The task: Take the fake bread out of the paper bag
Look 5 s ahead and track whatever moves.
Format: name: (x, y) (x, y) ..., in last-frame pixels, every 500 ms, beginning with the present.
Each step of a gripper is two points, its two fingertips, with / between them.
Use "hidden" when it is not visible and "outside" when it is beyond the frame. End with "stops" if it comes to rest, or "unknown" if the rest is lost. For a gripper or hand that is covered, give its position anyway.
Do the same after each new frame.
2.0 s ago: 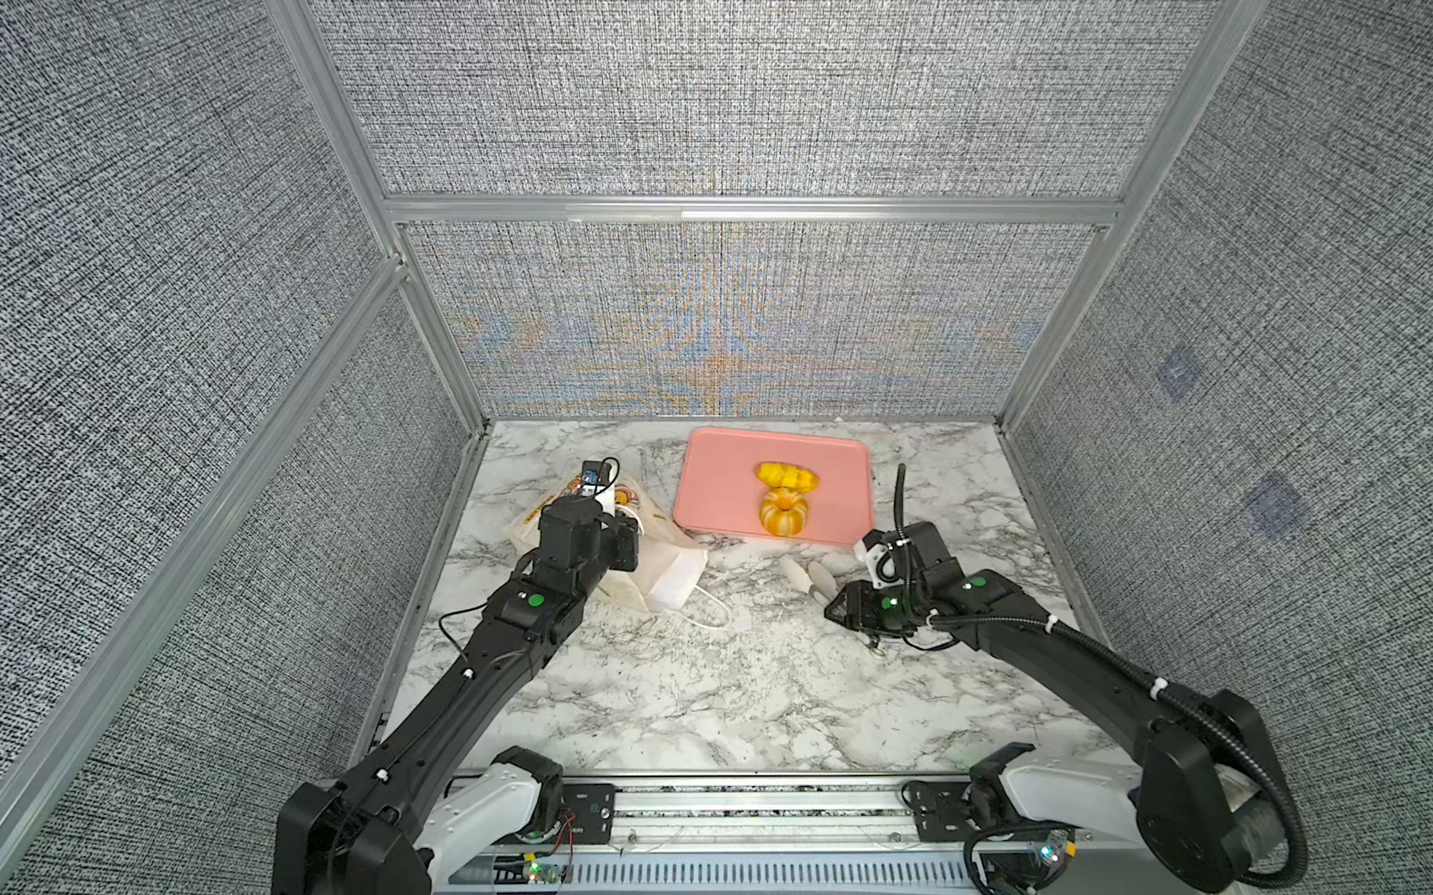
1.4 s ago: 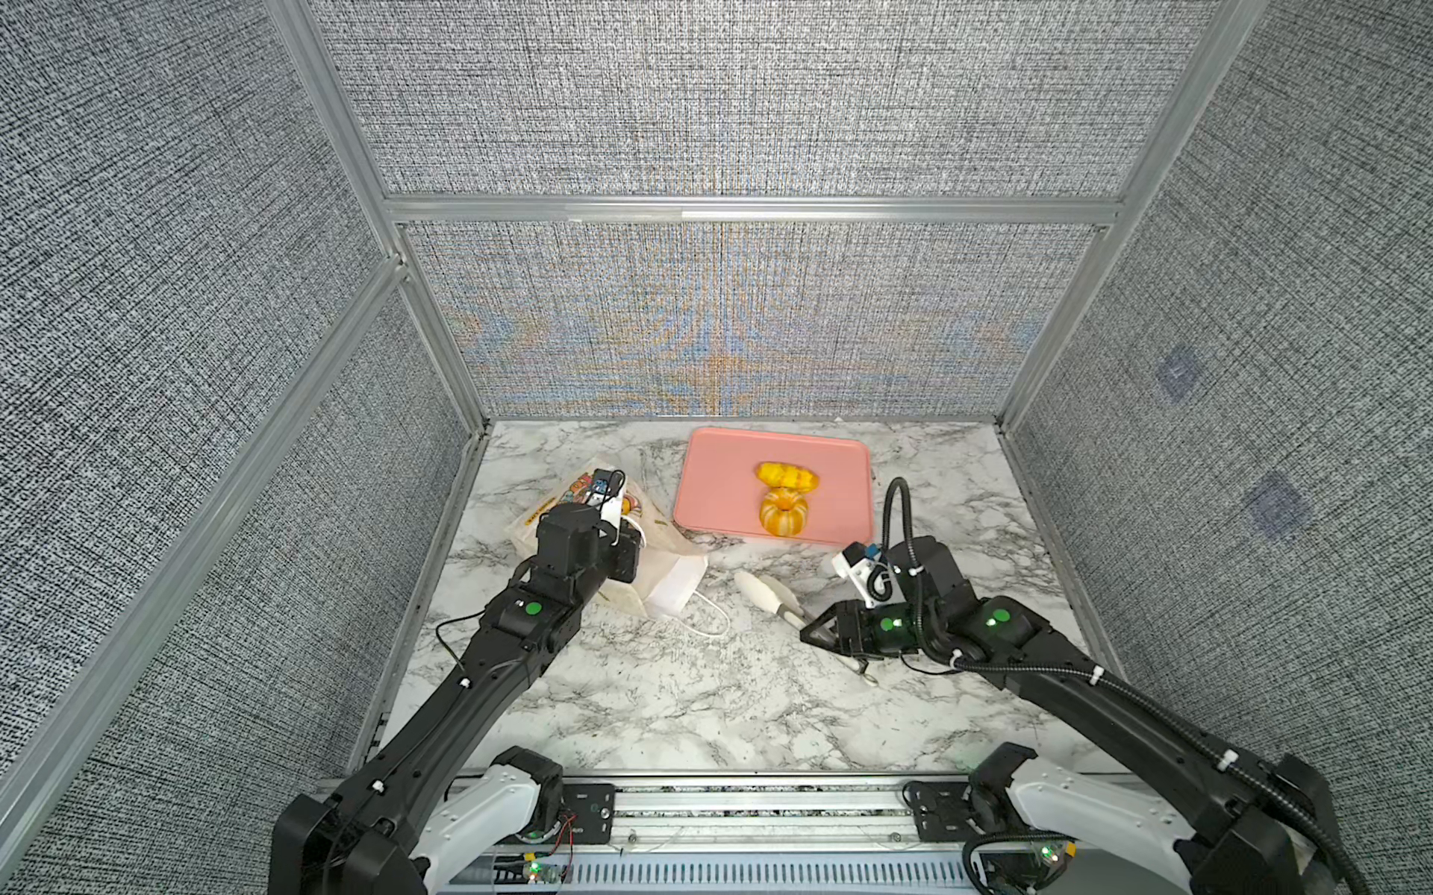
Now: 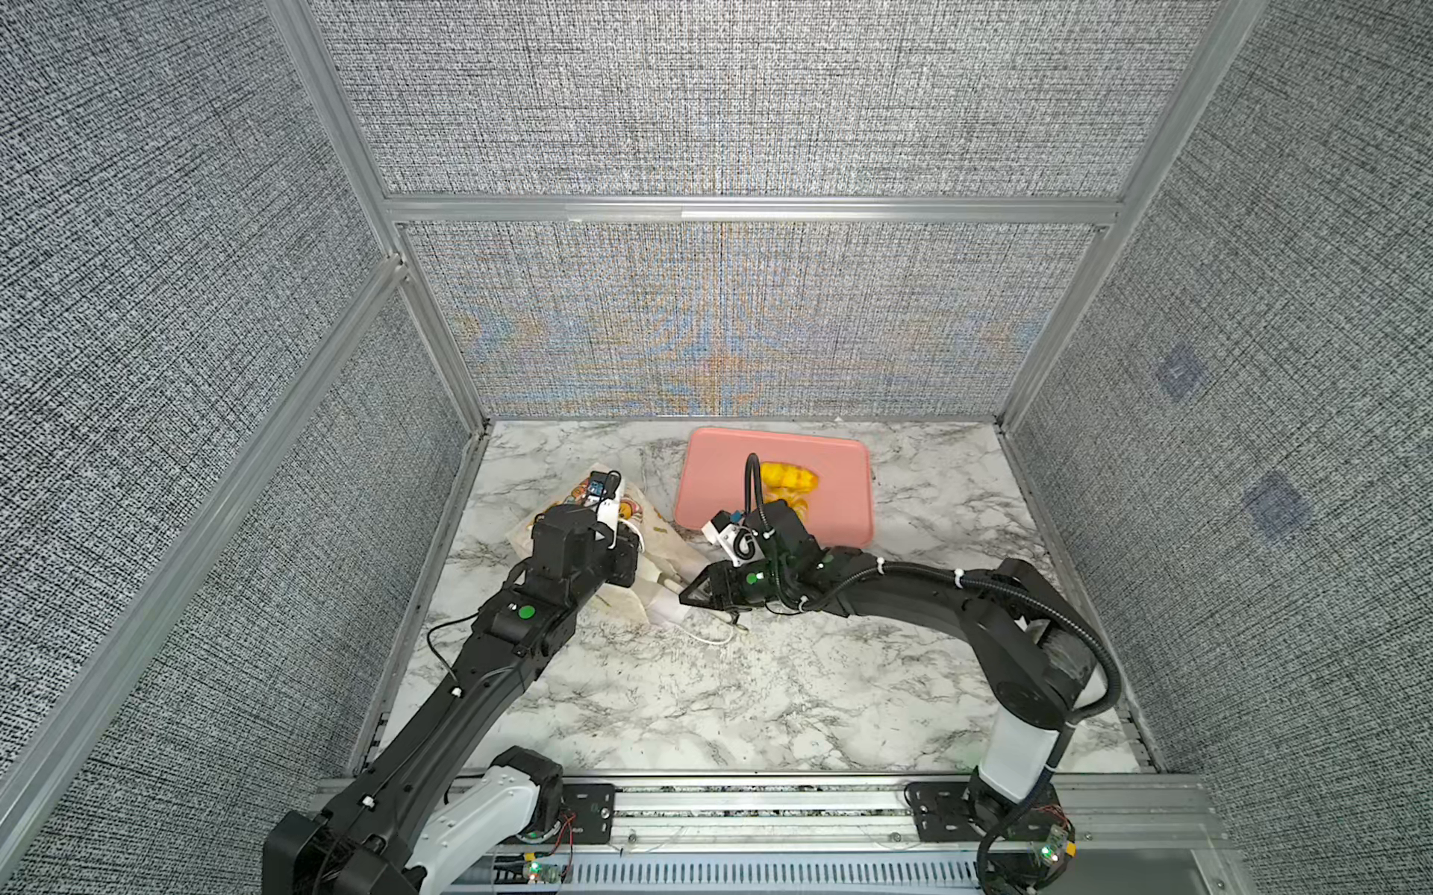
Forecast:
twisted bread stick: hidden hidden hidden hidden (643, 577) (653, 585) (662, 594) (674, 612) (721, 582) (802, 478) (837, 486)
robot's right gripper: (681, 599)/(695, 600) (671, 596)/(685, 597) (667, 586)/(676, 588) (687, 599)/(693, 599) (712, 594)/(719, 593) (716, 610)/(723, 608) (730, 606)/(738, 604) (738, 649)/(746, 646) (791, 651)/(798, 647) (860, 527)/(869, 528) (889, 520)/(898, 522)

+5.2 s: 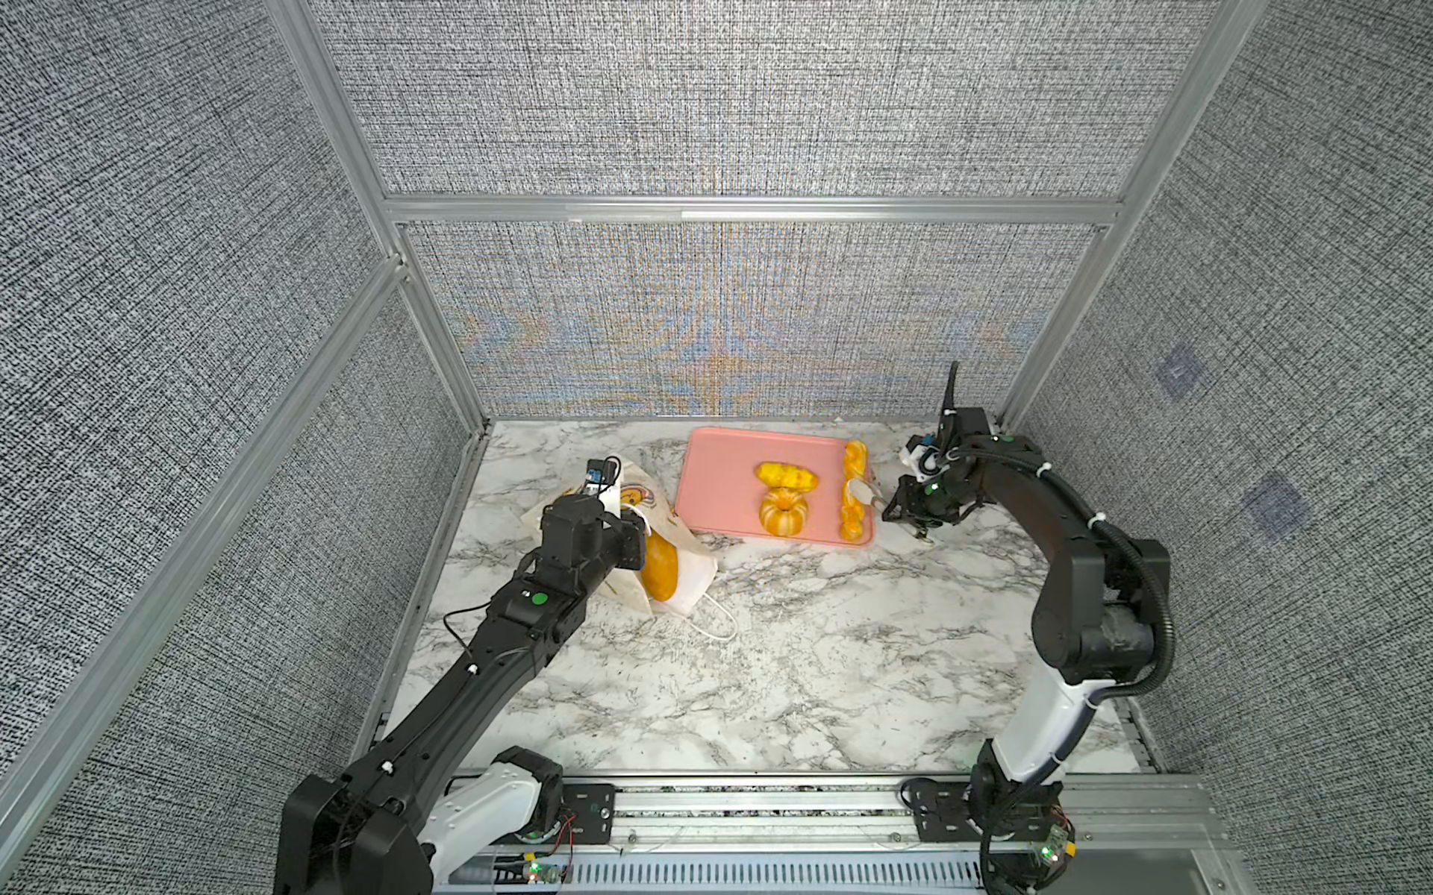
robot's right gripper: (887, 518)/(896, 520) (886, 518)/(900, 521) (888, 516)/(908, 520) (883, 513)/(900, 517) (887, 502)/(904, 506) (837, 566)/(850, 568) (750, 619)/(762, 620) (713, 608)/(727, 609) (714, 604)/(730, 605) (721, 597)/(739, 597) (710, 602)/(727, 604)

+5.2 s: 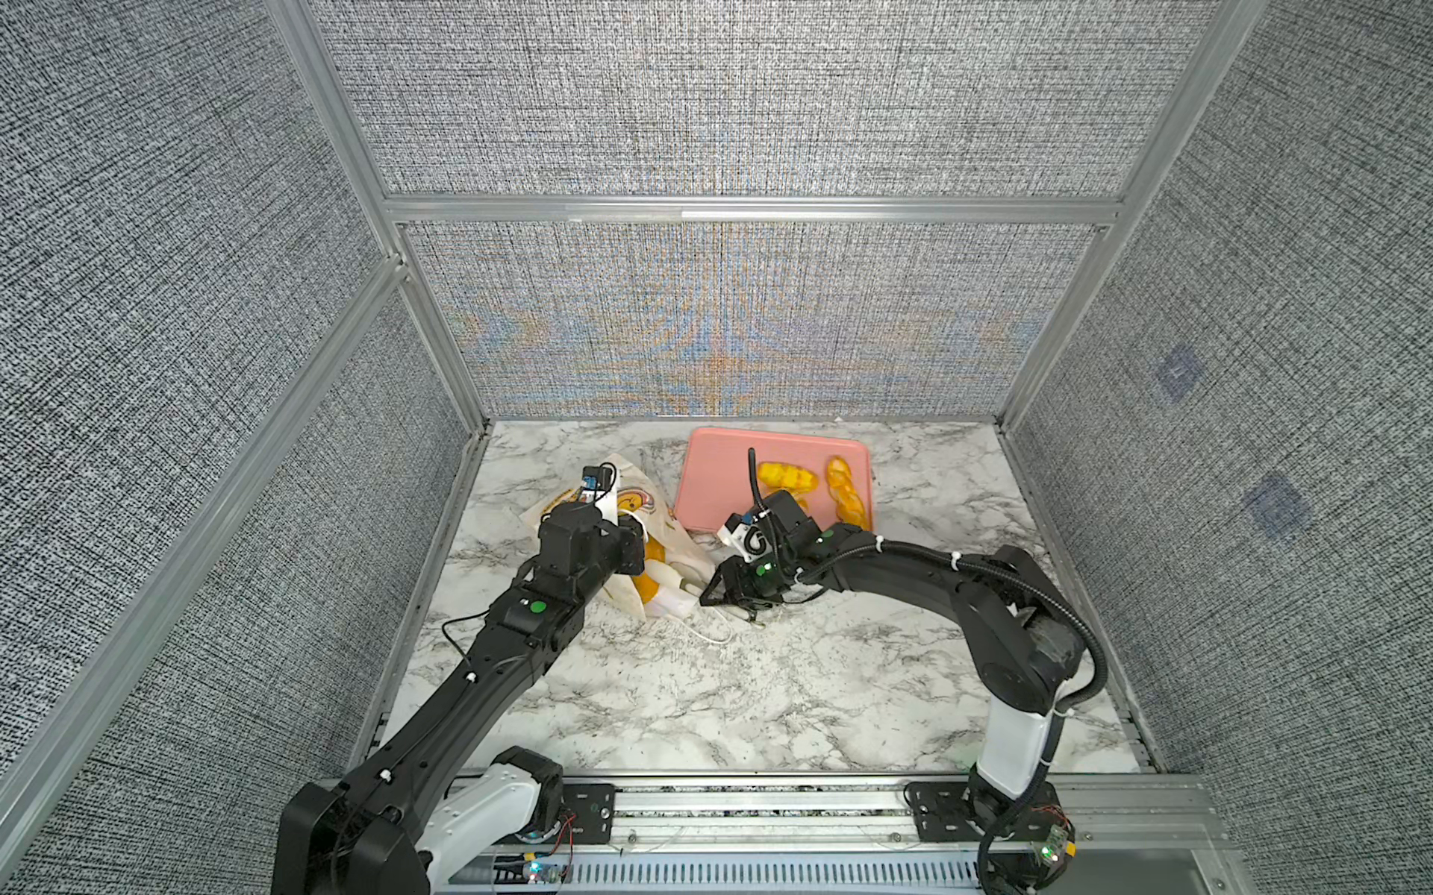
thick baguette loaf: (647, 562) (643, 560) (666, 555) (695, 550) (724, 545) (773, 465) (761, 465) (772, 471) (757, 486) (752, 479) (724, 491)
robot's left gripper: (634, 519)/(636, 519) (636, 520)/(638, 520) (631, 510)/(633, 510) (626, 515)/(628, 515) (610, 496)/(612, 496) (608, 507)/(610, 507) stops
robot's right gripper: (702, 601)/(720, 604) (698, 598)/(704, 599) (734, 621)/(744, 621) (750, 696)/(759, 691) (795, 682)/(804, 679) (800, 523)/(811, 525) (780, 509)/(791, 510) (783, 507)/(794, 509) (779, 527)/(790, 528) (773, 522)/(784, 523) (775, 512)/(795, 515)

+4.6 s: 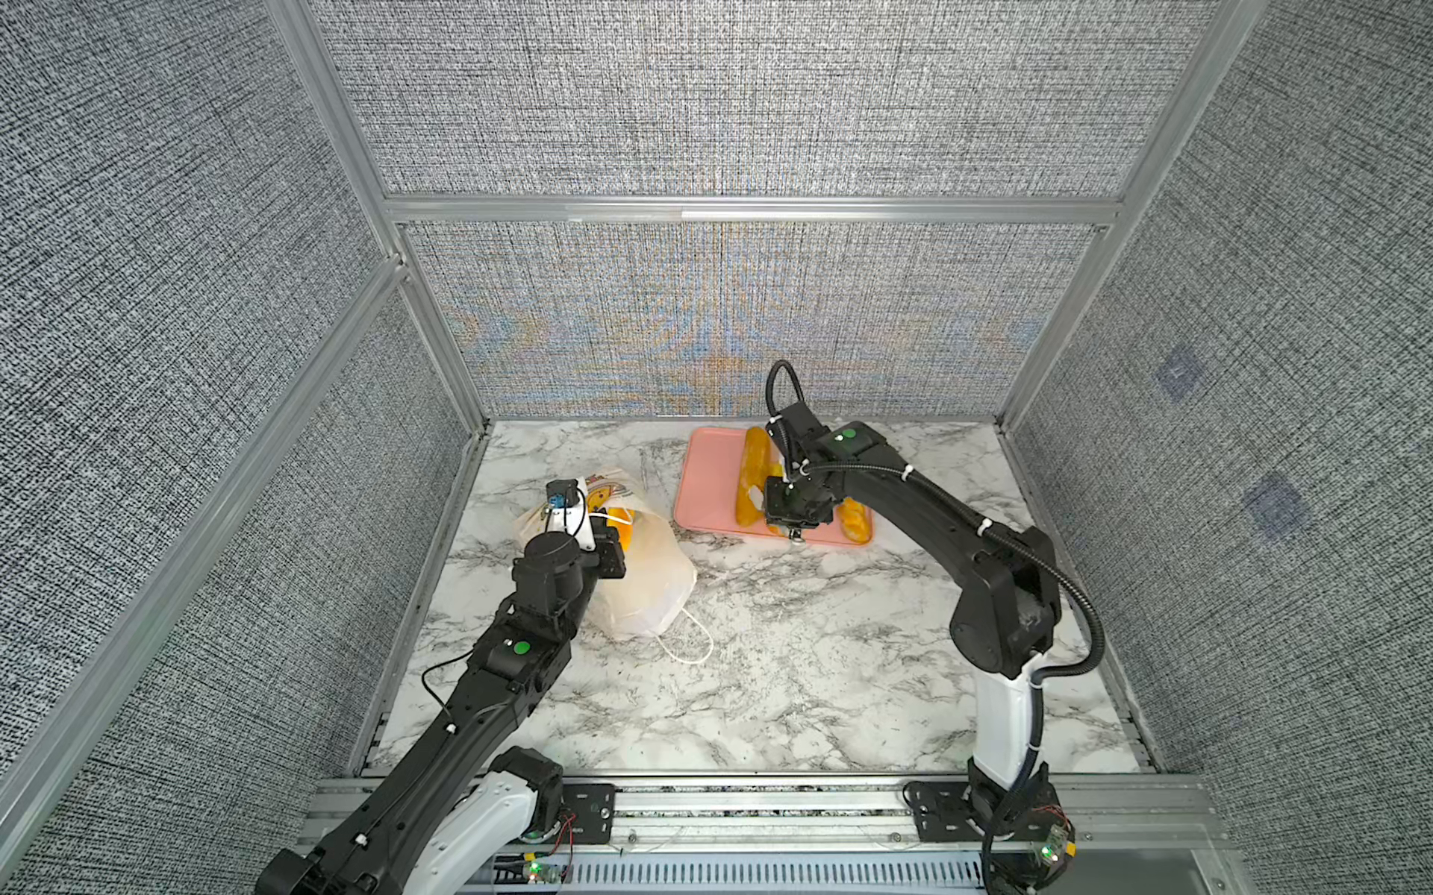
thick baguette loaf: (752, 477) (716, 494) (733, 489) stops
robot's right gripper: (772, 519)/(788, 521) (778, 510)/(793, 513) (749, 512)/(758, 513) (747, 521)/(756, 523) (757, 534)/(766, 535) (735, 511)/(744, 512) (763, 548)/(772, 548) (742, 649)/(750, 648) (668, 608)/(677, 609) (648, 582)/(658, 582) (628, 574)/(648, 576)

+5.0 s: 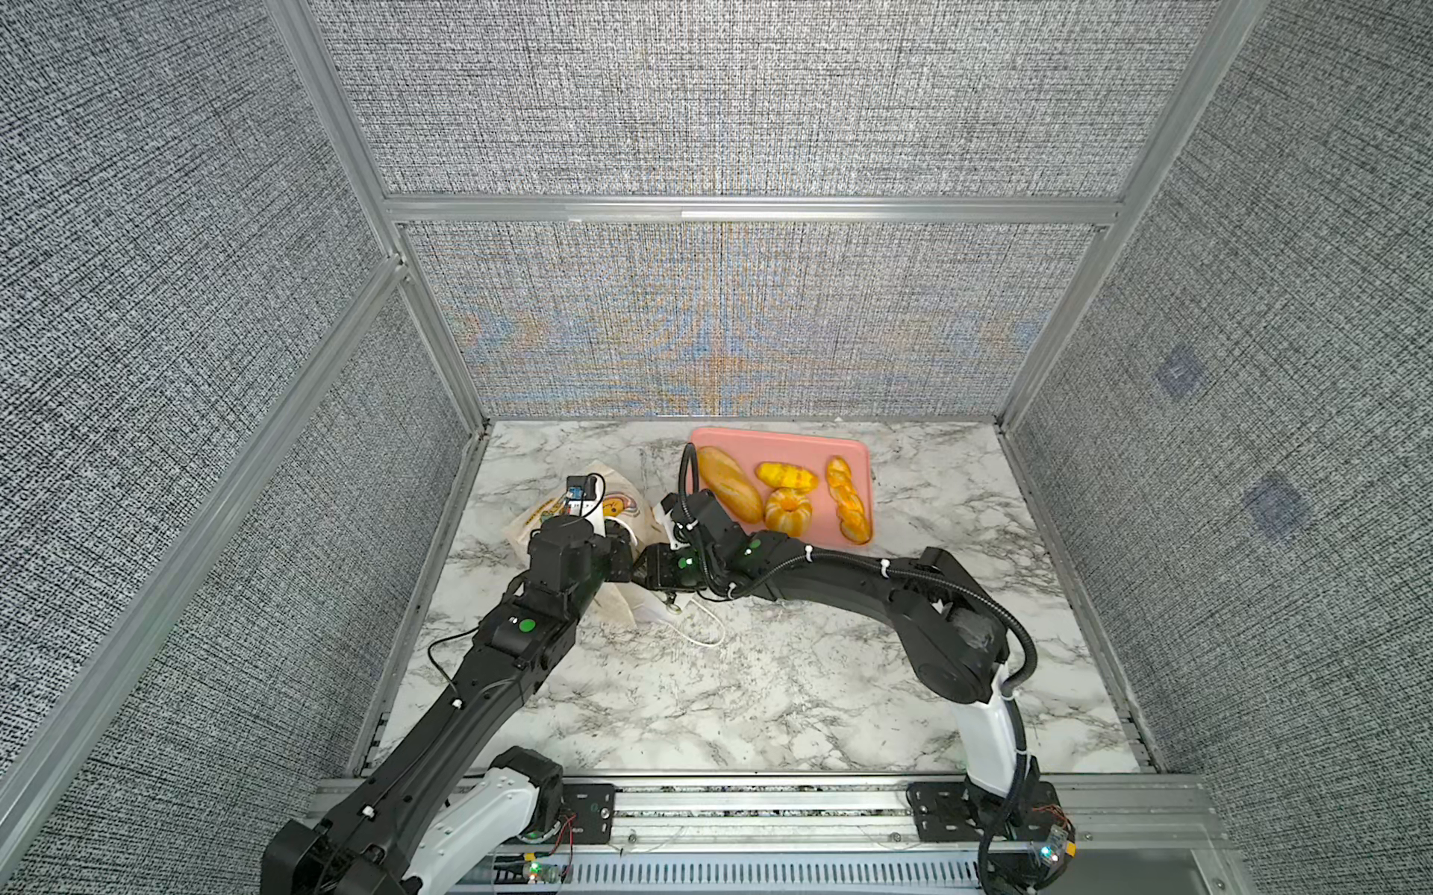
yellow ridged roll: hidden hidden hidden hidden (669, 604) (749, 529) (808, 499) stops
robot's right gripper: (628, 574)/(648, 576) (630, 565)/(652, 565) (649, 577)/(658, 576) (674, 605)/(683, 602) (733, 658)/(741, 653) (798, 619)/(805, 617) (850, 548)/(858, 549) (856, 548)/(864, 550) (838, 539)/(845, 541) (854, 548)/(867, 552) (873, 537)/(884, 539)

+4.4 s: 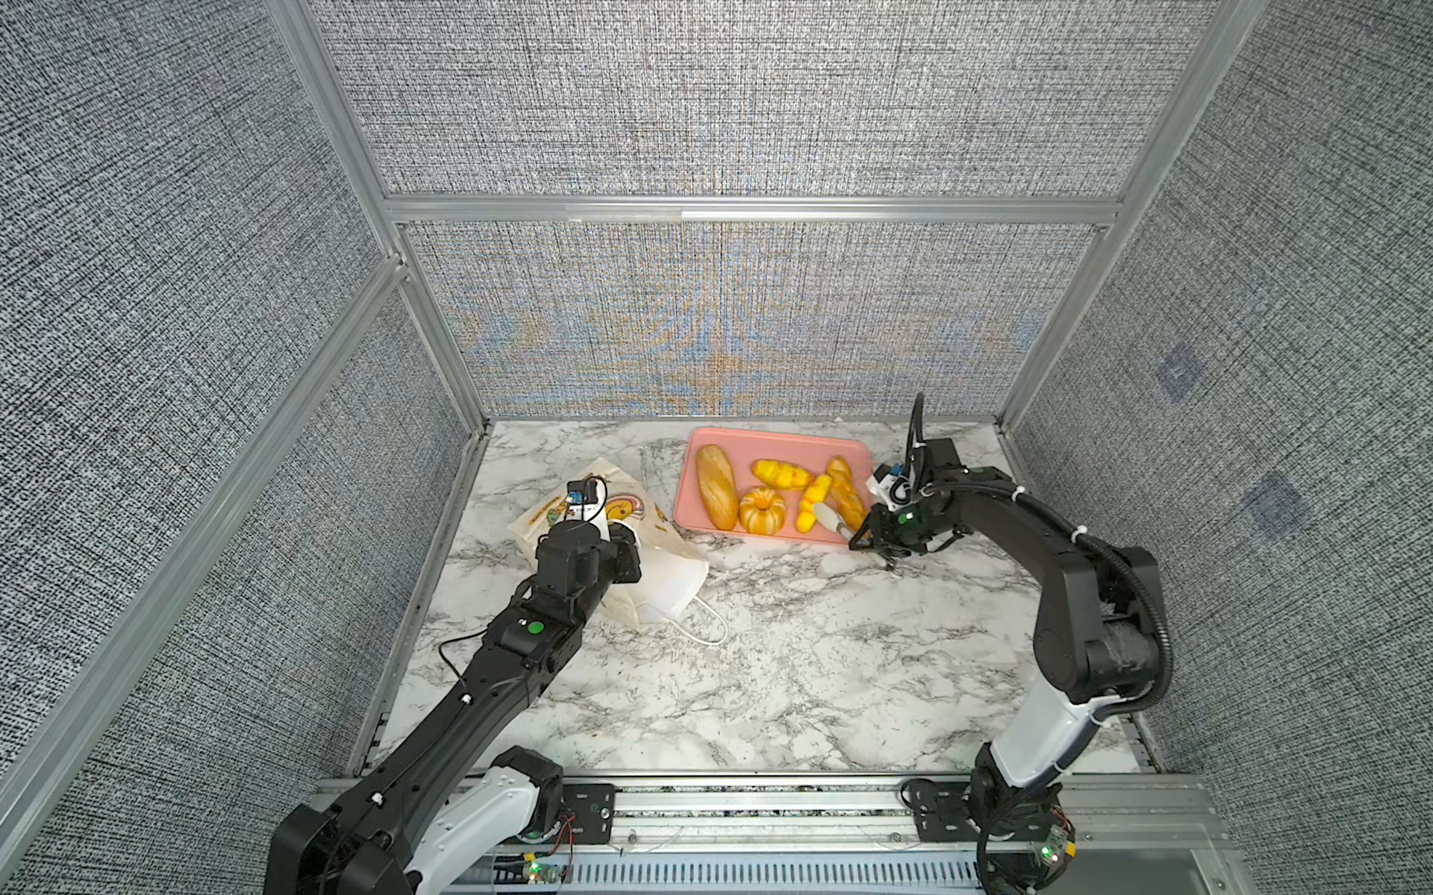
robot's left gripper: (624, 526)/(626, 525) (623, 525)/(626, 525) (623, 525)/(625, 525) (623, 525)/(624, 524) (619, 535)/(621, 535) (615, 553)/(617, 553) (621, 543)/(623, 543) stops
robot's right gripper: (851, 547)/(861, 550) (869, 544)/(884, 547) (869, 540)/(878, 542) (861, 531)/(870, 533) (853, 571)/(862, 572) (732, 660)/(738, 660) (669, 614)/(676, 622) (653, 581)/(661, 597) (653, 575)/(659, 595) (652, 558)/(655, 570) (657, 569)/(659, 577)

